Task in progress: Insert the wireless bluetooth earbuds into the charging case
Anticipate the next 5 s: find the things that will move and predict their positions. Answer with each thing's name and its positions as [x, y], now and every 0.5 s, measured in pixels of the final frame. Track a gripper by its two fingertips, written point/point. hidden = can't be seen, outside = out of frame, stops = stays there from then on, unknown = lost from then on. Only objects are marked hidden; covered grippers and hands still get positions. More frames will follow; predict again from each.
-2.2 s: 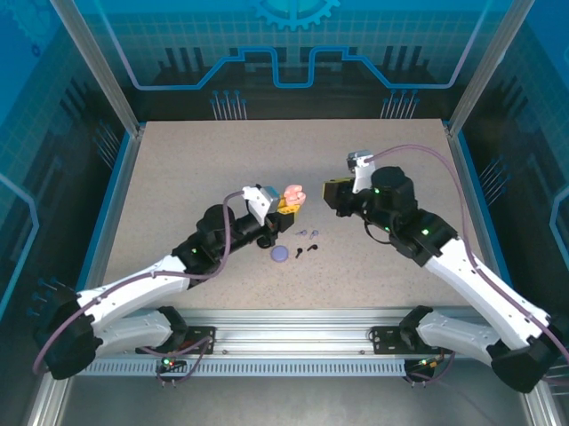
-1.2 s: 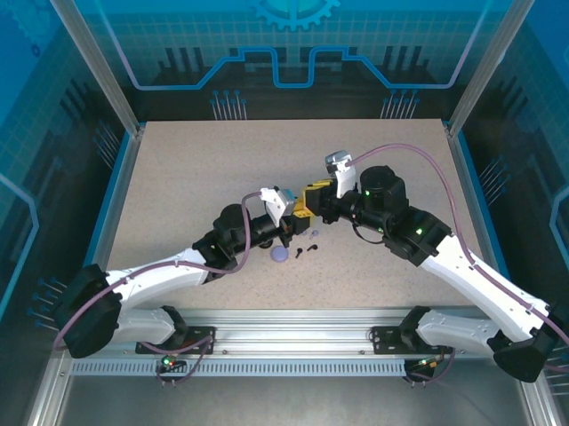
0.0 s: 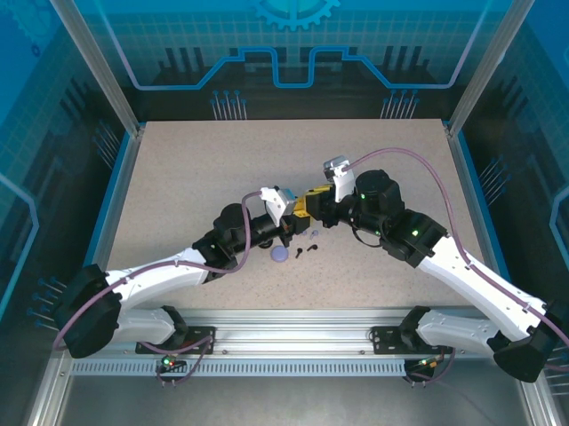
pink charging case: hidden hidden [309, 199] [310, 200] hidden hidden [314, 201] [314, 206] [316, 209] hidden hidden
robot's left gripper: [312, 205]/[315, 210] [311, 206]/[315, 211] [312, 206]/[315, 211] [312, 208]/[315, 213] [314, 207]/[317, 212] [315, 207]/[318, 213] [317, 207]/[319, 213] [317, 207]/[320, 213] [313, 211]/[316, 216] [294, 199]/[298, 201] [297, 209]/[301, 209]
robot's right gripper: [305, 196]/[311, 193] [304, 199]/[312, 194] [305, 198]/[320, 189] [323, 194]/[340, 185] [310, 201]/[320, 197] [321, 200]/[340, 192] [308, 204]/[321, 197] [312, 203]/[323, 195] [341, 198]/[365, 189] [362, 206]/[395, 205] [362, 209]/[394, 209]

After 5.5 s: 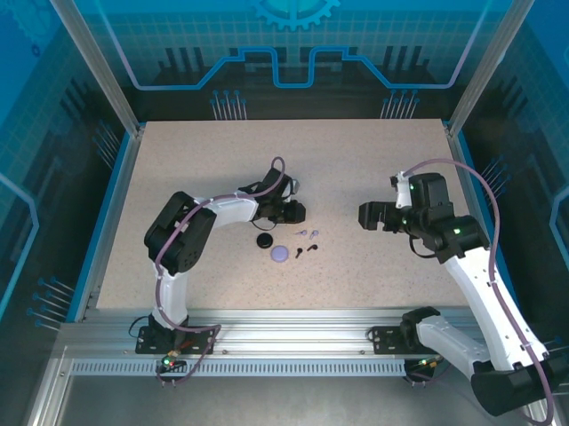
purple charging case: [279, 254] [279, 254] [279, 254] [279, 254] [279, 254] [279, 254] [280, 254] [280, 254] hidden [326, 221] [322, 220]
robot's left gripper: [295, 218]/[302, 218] [287, 217]/[302, 217] [258, 196]/[283, 197] [196, 200]/[227, 194] [168, 206]/[199, 194] [166, 207]/[198, 194] [167, 208]/[199, 194] [168, 208]/[199, 194] [198, 203]/[225, 193] [265, 197]/[278, 194] [297, 210]/[306, 211]
robot's right gripper: [364, 212]/[397, 212] [364, 219]/[397, 217] [350, 227]/[382, 220] [305, 244]/[332, 226] [273, 259]/[297, 240] [271, 261]/[289, 247] [273, 260]/[288, 249] [275, 259]/[287, 250] [303, 243]/[315, 234] [322, 228]/[332, 217] [319, 230]/[327, 217]

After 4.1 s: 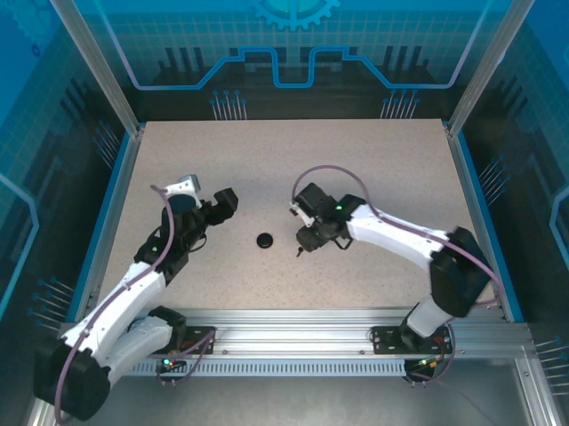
purple charging case: hidden [326, 221] [321, 220] hidden hidden [316, 214] [309, 213] [310, 216] [311, 218] stops
robot's left gripper: [205, 202]/[230, 192] [271, 200]/[283, 197] [298, 211]/[307, 211] [305, 217]/[313, 217] [313, 219]/[317, 219] [312, 215]/[315, 216] [307, 217]/[309, 221] [307, 217]/[309, 222] [308, 219]/[310, 225] [308, 220]/[310, 228] [309, 220]/[312, 230]
robot's right gripper: [306, 240]/[318, 231] [321, 228]/[332, 217] [317, 230]/[325, 216] [311, 226]/[319, 212] [309, 223]/[317, 209] [315, 226]/[333, 196] [324, 233]/[341, 200] [322, 237]/[330, 212] [317, 231]/[321, 217] stops

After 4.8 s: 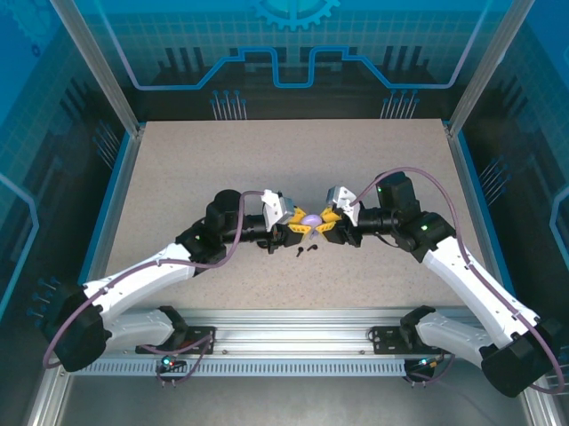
robot's right gripper: [318, 228]/[319, 220] [317, 231]/[320, 218] [319, 231]/[325, 210] [319, 228]/[326, 208] [321, 222]/[329, 202] [324, 222]/[332, 200] [327, 233]/[332, 211] [320, 235]/[321, 224] [321, 233]/[321, 229] [321, 234]/[321, 227] [327, 230]/[329, 220]

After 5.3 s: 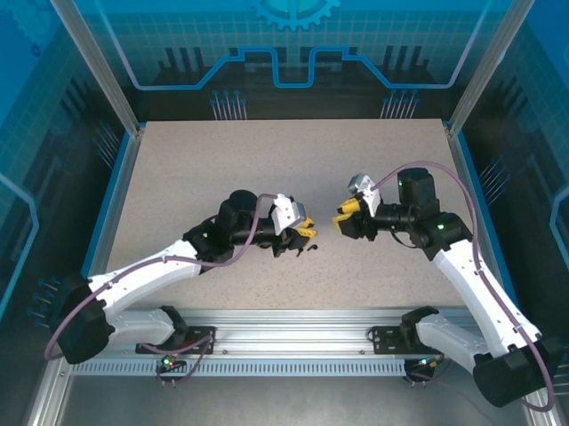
robot's left gripper: [313, 226]/[315, 233] [308, 252]/[312, 256] [315, 272]/[319, 275] [314, 267]/[322, 272] [312, 254]/[323, 264] [241, 213]/[262, 215] [207, 216]/[230, 210] [202, 220]/[226, 214] [201, 220]/[226, 213] [201, 221]/[226, 214] [225, 221]/[244, 217]
robot's right gripper: [334, 220]/[339, 211] [358, 210]/[366, 207] [368, 210]/[376, 209] [370, 211]/[379, 209] [365, 216]/[379, 213] [316, 254]/[325, 226] [315, 279]/[304, 250] [310, 281]/[302, 260] [312, 284]/[304, 264] [310, 284]/[304, 267] [310, 260]/[309, 242]

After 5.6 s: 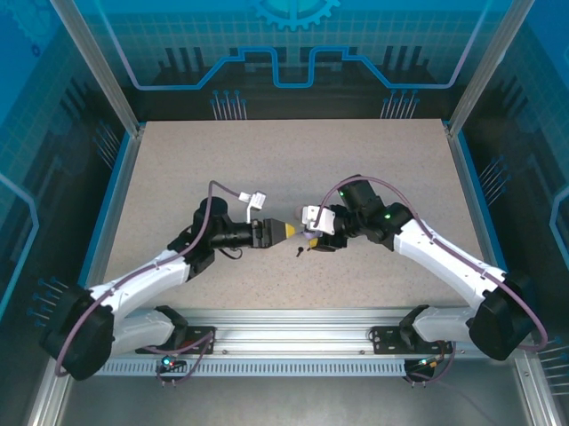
robot's left gripper: [285, 232]/[294, 231] [302, 234]/[310, 233] [311, 234]/[316, 233] [313, 234]/[316, 234] [310, 221]/[312, 224] [315, 222]/[316, 229] [315, 224]/[316, 231] [314, 223]/[316, 230] [316, 227]/[317, 234] [316, 230]/[318, 237] [317, 225]/[318, 232]
robot's right gripper: [311, 241]/[312, 222] [310, 239]/[312, 220] [308, 239]/[310, 219] [309, 241]/[311, 216] [323, 246]/[334, 209] [320, 235]/[334, 201] [316, 224]/[329, 193] [317, 216]/[332, 185] [322, 221]/[338, 186] [319, 234]/[329, 199] [319, 228]/[330, 195]

